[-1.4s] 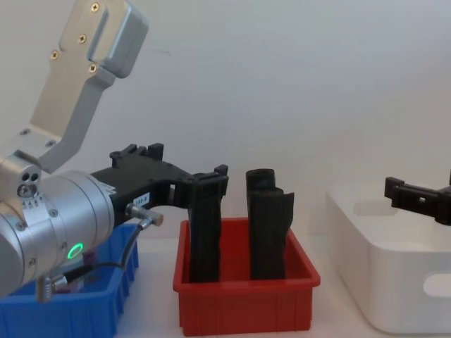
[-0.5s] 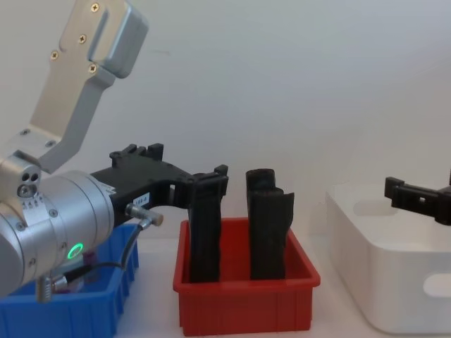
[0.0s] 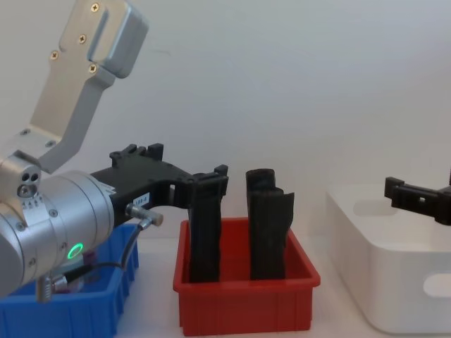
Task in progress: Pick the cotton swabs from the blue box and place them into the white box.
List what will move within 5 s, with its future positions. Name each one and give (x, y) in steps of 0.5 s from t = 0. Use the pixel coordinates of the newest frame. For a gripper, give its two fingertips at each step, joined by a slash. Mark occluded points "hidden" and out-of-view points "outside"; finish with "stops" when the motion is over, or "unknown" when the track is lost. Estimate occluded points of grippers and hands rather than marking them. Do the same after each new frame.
cotton swab jar with teal lid: (64, 284) (64, 284) (64, 284) (64, 284) (64, 284) (64, 284) (66, 283) (67, 282) (70, 270) (80, 234) (116, 203)
left gripper: (156, 150)/(222, 173) (146, 158)/(212, 179) (136, 166)/(202, 185) (112, 182)/(178, 199) (69, 210)/(130, 226) (32, 237)/(92, 252) (27, 254)/(82, 265) (44, 258)/(82, 265) (49, 244)/(85, 252) (58, 200)/(97, 212) (95, 165)/(132, 179)

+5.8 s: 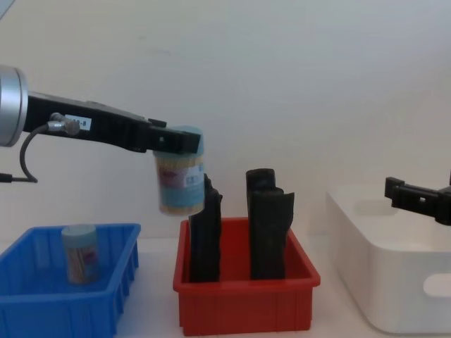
cotton swab jar with teal lid: (180, 171) (187, 169) (195, 166) (201, 164) (201, 164) (201, 164) (201, 162) (200, 158) (244, 148) (324, 140) (372, 182)
left gripper: (162, 128)/(195, 142) (170, 125)/(203, 139) (177, 122)/(210, 136) (183, 119)/(216, 134) (183, 119)/(216, 134) (183, 119)/(216, 134) (180, 118)/(219, 135) (175, 116)/(221, 137) stops
right gripper: (390, 187)/(450, 177) (343, 191)/(402, 175) (295, 194)/(353, 173) (243, 198)/(298, 171) (201, 202)/(255, 172) (185, 196)/(235, 168) (179, 188)/(228, 166) (173, 181)/(223, 164) (217, 168)/(264, 155) (295, 156)/(340, 149) (351, 170)/(386, 163)

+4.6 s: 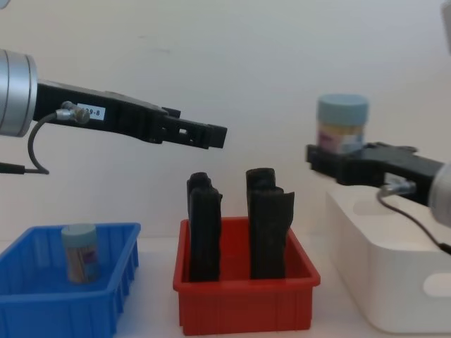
cotton swab jar with teal lid: (341, 138) (380, 193) (419, 249) (443, 283) stops
left gripper: (175, 116)/(221, 137) (175, 116)/(221, 137) (175, 116)/(221, 137) (175, 116)/(221, 137) (175, 117)/(222, 138) (174, 124)/(224, 147) (170, 136)/(225, 161) (164, 145)/(224, 169) (160, 148)/(223, 172) (158, 149)/(223, 172) (156, 150)/(222, 173)
right gripper: (311, 154)/(357, 148) (361, 174)/(393, 167) (410, 194)/(429, 186) (443, 197)/(450, 189) (449, 179)/(450, 172) (439, 180)/(450, 171) (410, 185)/(450, 175) (393, 187)/(450, 176) (384, 189)/(446, 177) (375, 189)/(437, 178) (366, 190)/(428, 178)

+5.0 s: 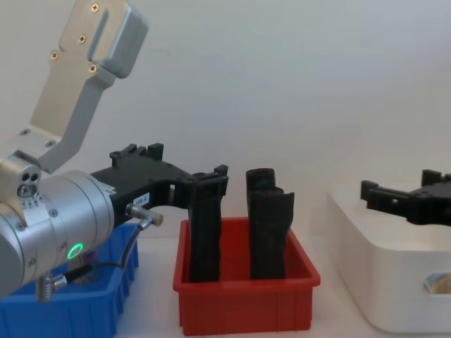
black roll of bags: (269, 244) (269, 244) (269, 244) (269, 244) (266, 243) (280, 216) (298, 183) (316, 150) (380, 139) (408, 173) (406, 209)
right gripper: (366, 190)/(428, 178) (323, 203)/(376, 188) (279, 216)/(325, 199) (252, 218)/(295, 201) (243, 219)/(280, 205) (258, 191)/(295, 179) (278, 155)/(317, 145) (299, 118)/(338, 111) (361, 105)/(404, 100) (388, 120)/(428, 112) (391, 128)/(436, 119)

